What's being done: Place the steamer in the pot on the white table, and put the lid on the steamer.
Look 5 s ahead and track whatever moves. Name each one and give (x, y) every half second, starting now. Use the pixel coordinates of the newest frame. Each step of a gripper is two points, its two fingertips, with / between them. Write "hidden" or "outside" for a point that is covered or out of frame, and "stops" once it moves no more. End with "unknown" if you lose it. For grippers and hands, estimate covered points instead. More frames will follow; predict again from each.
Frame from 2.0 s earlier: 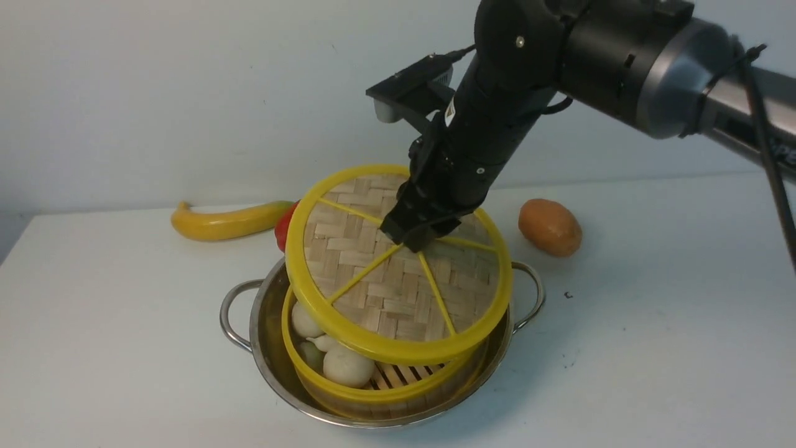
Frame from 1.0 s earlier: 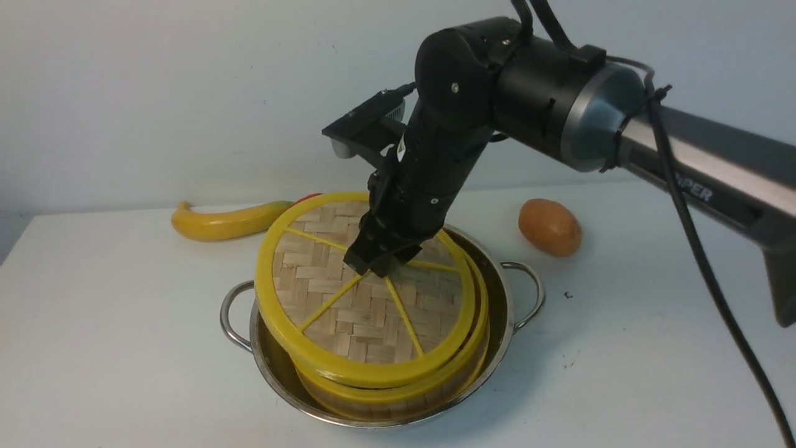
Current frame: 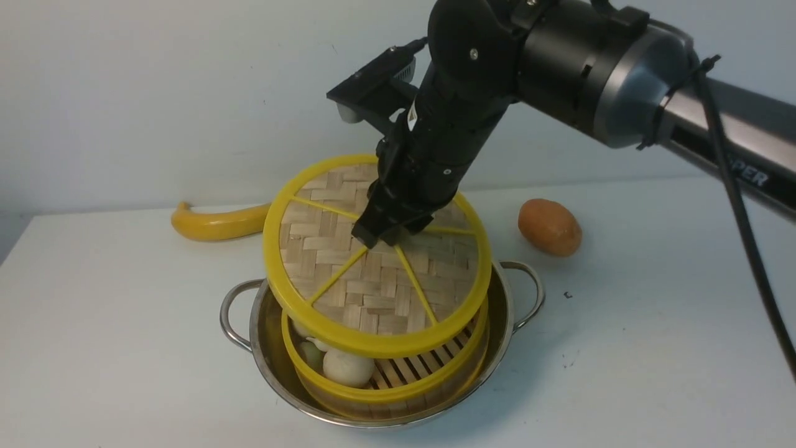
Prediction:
yellow-rimmed woven bamboo lid: (377, 255) (382, 271) (390, 300) (372, 288) (376, 270) (380, 278) (383, 300) (387, 307) stops
robot's right gripper: (385, 229)/(395, 219) (399, 246)/(409, 236) (396, 271)/(406, 261) (382, 268)/(391, 258) (379, 255)/(389, 245) (391, 248)/(401, 238) (387, 273)/(397, 264) (386, 282)/(395, 272) (379, 283)/(388, 273) (373, 275)/(382, 265) (370, 283)/(379, 273)

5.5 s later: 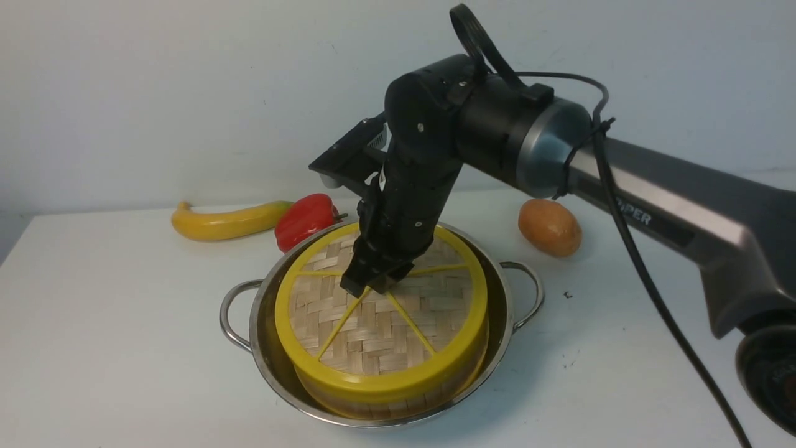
robot's right gripper: (375, 280)/(384, 271) (369, 273)/(398, 239) (390, 67)/(428, 34) outside outside outside outside outside outside outside outside

